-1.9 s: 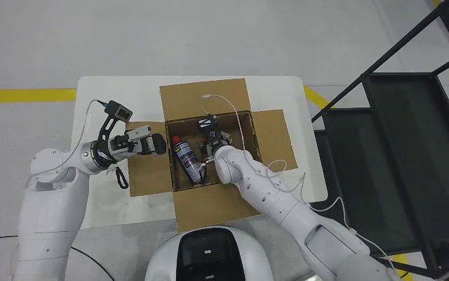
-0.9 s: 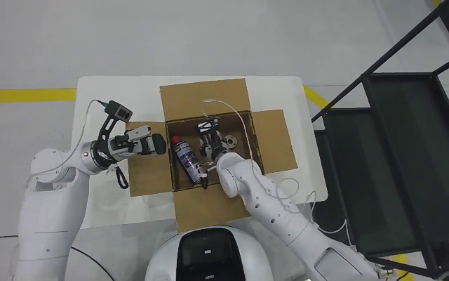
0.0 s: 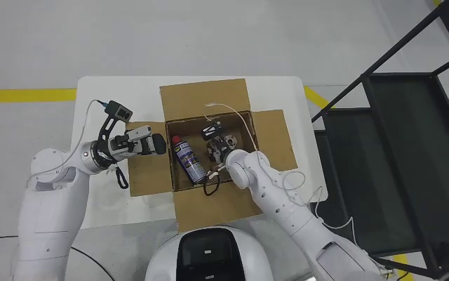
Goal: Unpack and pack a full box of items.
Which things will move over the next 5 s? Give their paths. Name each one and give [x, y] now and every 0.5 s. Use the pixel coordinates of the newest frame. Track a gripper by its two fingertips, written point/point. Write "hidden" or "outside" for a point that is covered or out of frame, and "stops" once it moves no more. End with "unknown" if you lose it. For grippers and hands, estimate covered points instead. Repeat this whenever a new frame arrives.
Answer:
dark metal cylindrical sleeve: [213, 152] [210, 152] [208, 152] [208, 150] [210, 143] [215, 137] [218, 136] [243, 124] [302, 130] [307, 137] [311, 144]
robot's right gripper: [207, 150]/[216, 145] [200, 156]/[222, 144] [196, 158]/[225, 143] [203, 149]/[212, 145] [201, 141]/[211, 136] [209, 136]/[217, 130] [209, 137]/[217, 130] [235, 127]/[242, 121] [298, 127]/[306, 123] [298, 127]/[306, 123] [314, 139]/[324, 136]

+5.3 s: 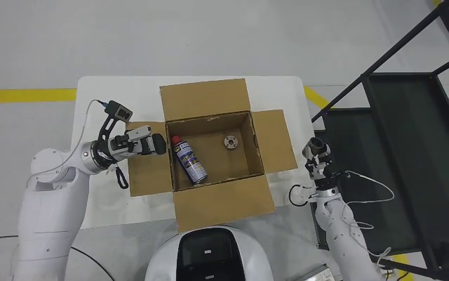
dark metal cylindrical sleeve: [314, 148] [311, 148] [300, 141] [298, 142] [299, 152] [300, 160] stops
robot's right gripper: [306, 145]/[315, 143] [304, 146]/[313, 144] [289, 138]/[298, 137] [290, 139]/[299, 137] [285, 147]/[310, 143] [289, 147]/[318, 142] [307, 141]/[337, 137] [286, 147]/[312, 125] [280, 151]/[306, 126] [244, 155]/[263, 120] [238, 162]/[244, 123]

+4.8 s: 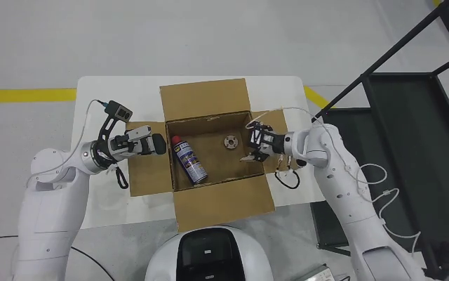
robot's right gripper: [241, 163]/[250, 125] [238, 162]/[244, 123] [223, 158]/[223, 118] [228, 160]/[226, 125] [227, 160]/[227, 127] [227, 161]/[229, 131] [226, 157]/[229, 136] [222, 139]/[222, 138] [217, 140]/[217, 140] [230, 163]/[227, 132] [232, 166]/[228, 129]

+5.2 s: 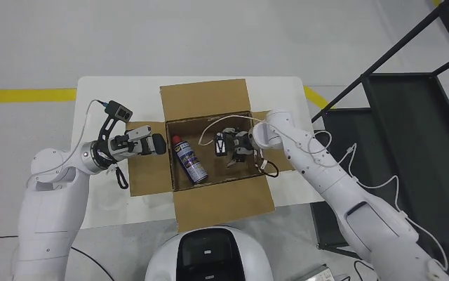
round silver flange: [228, 143] [228, 143] [228, 143] [226, 142] [222, 139] [220, 139] [214, 142] [213, 144] [218, 141] [250, 139] [272, 140]
robot's right gripper: [229, 168]/[226, 132] [226, 162]/[224, 132] [225, 162]/[225, 131] [224, 153]/[224, 143] [220, 142]/[220, 141] [213, 142]/[213, 141] [212, 142]/[212, 141] [213, 144]/[213, 143] [211, 142]/[211, 142] [249, 140]/[249, 139] [275, 138]/[276, 137]

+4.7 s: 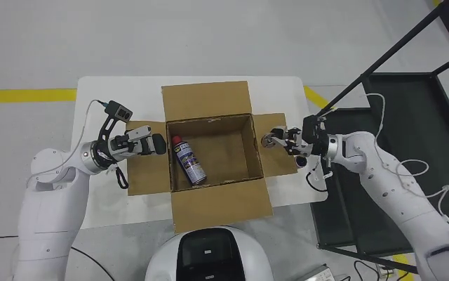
round silver flange: [269, 140] [274, 139] [287, 140] [307, 145] [320, 149] [318, 154] [317, 159] [315, 162] [312, 165] stops
robot's right gripper: [269, 139]/[269, 139] [275, 138]/[276, 137] [284, 138]/[284, 137] [309, 143]/[309, 142] [321, 147]/[321, 146] [322, 151]/[322, 151] [317, 158]/[317, 158] [317, 159]/[317, 159] [311, 160]/[315, 162] [318, 151]/[327, 156] [323, 127]/[329, 119]

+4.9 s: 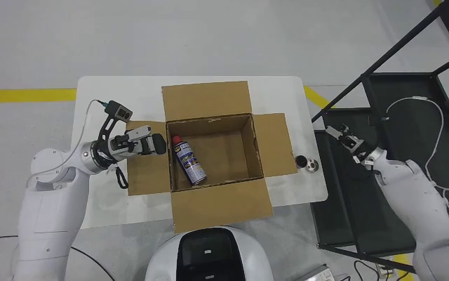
robot's right gripper: [327, 128]/[333, 126] [284, 148]/[292, 118] [275, 150]/[284, 117] [242, 155]/[251, 116] [213, 160]/[222, 122] [213, 160]/[221, 122] [213, 160]/[221, 122] [213, 160]/[221, 122] [213, 160]/[221, 122] [201, 166]/[214, 128] [189, 161]/[213, 132]

